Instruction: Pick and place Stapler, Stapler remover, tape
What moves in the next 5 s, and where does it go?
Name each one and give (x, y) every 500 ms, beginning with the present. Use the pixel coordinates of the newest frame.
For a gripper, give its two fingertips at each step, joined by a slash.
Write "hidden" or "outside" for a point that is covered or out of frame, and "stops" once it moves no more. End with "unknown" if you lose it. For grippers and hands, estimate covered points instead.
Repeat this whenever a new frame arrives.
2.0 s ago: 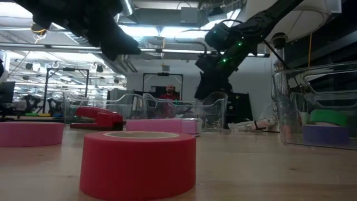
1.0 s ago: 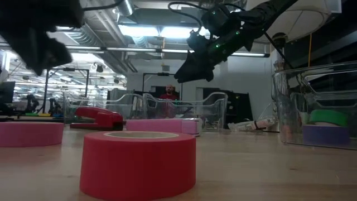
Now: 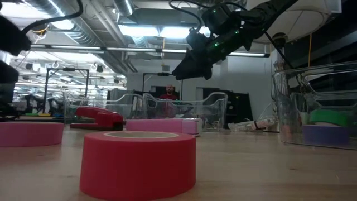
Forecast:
dark staple remover: hidden hidden (24, 108) (112, 88) (147, 55) (159, 36) (165, 43) (166, 43) (166, 44) (171, 50) (185, 77)
robot's left gripper: outside outside (18, 110)/(18, 110) (107, 81)/(107, 81) (139, 48)/(139, 48) (152, 30)/(152, 30) (160, 41)/(160, 41) (161, 40)/(161, 40) (161, 40)/(160, 40) (160, 47)/(160, 45) (161, 46)/(160, 43)
robot's right gripper: (173, 75)/(176, 78) (173, 75)/(176, 78) (173, 75)/(176, 78) (173, 75)/(176, 78) (173, 74)/(174, 76) (167, 61)/(167, 64) (162, 49)/(163, 53) (164, 56)/(164, 57) (164, 58)/(164, 58) (169, 65)/(169, 65) (191, 93)/(191, 93)

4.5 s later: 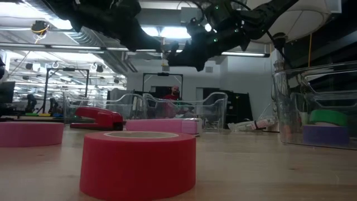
dark staple remover: (171, 50) (185, 77) (200, 105) (208, 122) stops
pink tape roll: (28, 134) (28, 134) (28, 134) (28, 134) (28, 134) (28, 134) (28, 134) (25, 132) (23, 133) (22, 134) (33, 125)
robot's left gripper: (160, 47)/(160, 45) (161, 46)/(160, 43) (161, 45)/(159, 42) (161, 41)/(159, 37) (151, 39)/(144, 33) (113, 43)/(102, 33) (48, 71)/(28, 64) (29, 131)/(4, 131) (26, 123)/(2, 120) (23, 134)/outside (14, 137)/(7, 137)
robot's right gripper: (169, 65)/(169, 65) (191, 93)/(191, 93) (194, 96)/(195, 96) (189, 92)/(194, 94) (178, 82)/(182, 84) (169, 71)/(173, 75) (164, 63)/(167, 67) stops

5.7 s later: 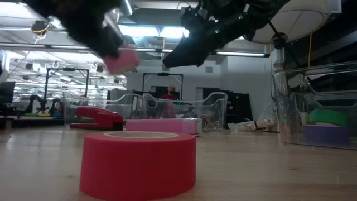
pink tape roll: (120, 60) (144, 33) (150, 21) (153, 12) (154, 9) (156, 17) (184, 44) (234, 47) (264, 43) (292, 49) (321, 71)
robot's left gripper: (121, 60)/(119, 59) (147, 25)/(146, 24) (151, 29)/(150, 28) (153, 9)/(152, 9) (155, 7)/(154, 6) (157, 16)/(153, 12) (155, 26)/(148, 19) (155, 29)/(150, 23) (154, 31)/(149, 25) stops
robot's right gripper: (164, 63)/(166, 66) (157, 47)/(159, 49) (154, 34)/(156, 37) (153, 12)/(154, 15) (154, 8)/(154, 9) (153, 20)/(154, 20) (171, 51)/(170, 52) (227, 57)/(225, 59) (259, 50)/(257, 52) (286, 56)/(284, 58) (321, 79)/(320, 81)

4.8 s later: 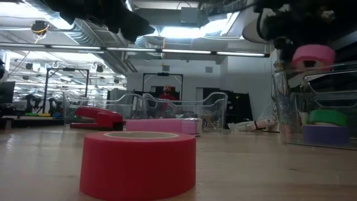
pink tape roll: (313, 60) (332, 87) (337, 90) (344, 104) (351, 120) (356, 133) (356, 137) stops
robot's left gripper: (154, 31)/(149, 26) (154, 34)/(150, 29) (154, 34)/(150, 29) (155, 33)/(150, 29) (155, 33)/(150, 29) (155, 35)/(152, 31) (157, 17)/(151, 11) (166, 19)/(149, 10) (160, 22)/(104, 8) (146, 90)/(53, 78) (136, 161)/(75, 166)
robot's right gripper: (309, 69)/(307, 71) (330, 94)/(329, 96) (338, 97)/(337, 98) outside/(354, 99) outside outside outside (315, 59)/(306, 72) outside/(242, 10) outside outside

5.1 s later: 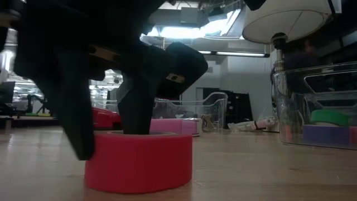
red tape roll: (138, 161) (146, 150) (161, 64) (171, 2) hidden hidden (194, 1) (194, 3) (195, 5) (219, 10) (271, 36)
robot's left gripper: (135, 162)/(90, 166) (130, 156)/(121, 156) (154, 67)/(150, 66) outside outside outside outside outside outside (198, 5)/outside (192, 11)/(191, 6)
robot's right gripper: outside outside outside/(234, 4) outside/(211, 6) outside outside (199, 2)/(200, 3) (192, 2)/(192, 3) (185, 9)/(185, 10) (196, 14)/(196, 15) (260, 47)/(259, 48)

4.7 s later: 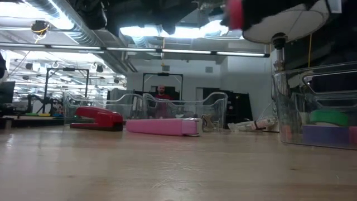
red tape roll: (235, 12) (295, 51) (327, 60) (328, 81) (328, 102) (329, 123) stops
robot's left gripper: (197, 5)/outside (187, 13)/(187, 8) (181, 17)/(180, 12) (175, 16)/(174, 11) (174, 15)/(174, 11) (174, 17)/(173, 12) (173, 20)/(173, 16) (173, 24)/(173, 20) (171, 28)/(172, 25) (170, 30)/(172, 27) (163, 44)/(165, 42)
robot's right gripper: (216, 22)/(216, 23) (283, 65)/(282, 66) (320, 77)/(318, 79) (329, 75)/(324, 81) (329, 74)/(320, 83) (311, 70)/(305, 77) (311, 20)/(294, 38) (323, 16)/(297, 34) (319, 25)/(294, 38) (286, 49)/(275, 54) (280, 62)/(271, 66)

